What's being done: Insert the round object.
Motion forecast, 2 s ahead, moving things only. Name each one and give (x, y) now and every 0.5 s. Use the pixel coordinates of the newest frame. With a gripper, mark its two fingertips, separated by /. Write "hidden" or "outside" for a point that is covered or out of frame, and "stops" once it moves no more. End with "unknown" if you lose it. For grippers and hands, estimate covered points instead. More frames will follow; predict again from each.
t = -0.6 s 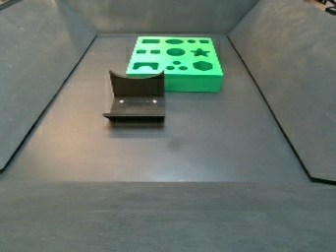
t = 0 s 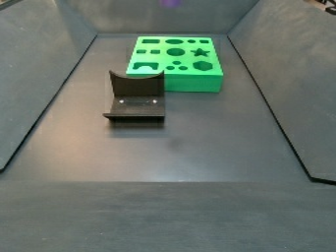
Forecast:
purple cylinder: (171, 1) (174, 16) (176, 29) (176, 35) (176, 43)
robot gripper: outside outside (165, 23)/(188, 24) (165, 30)/(187, 31) (165, 38)/(187, 38)

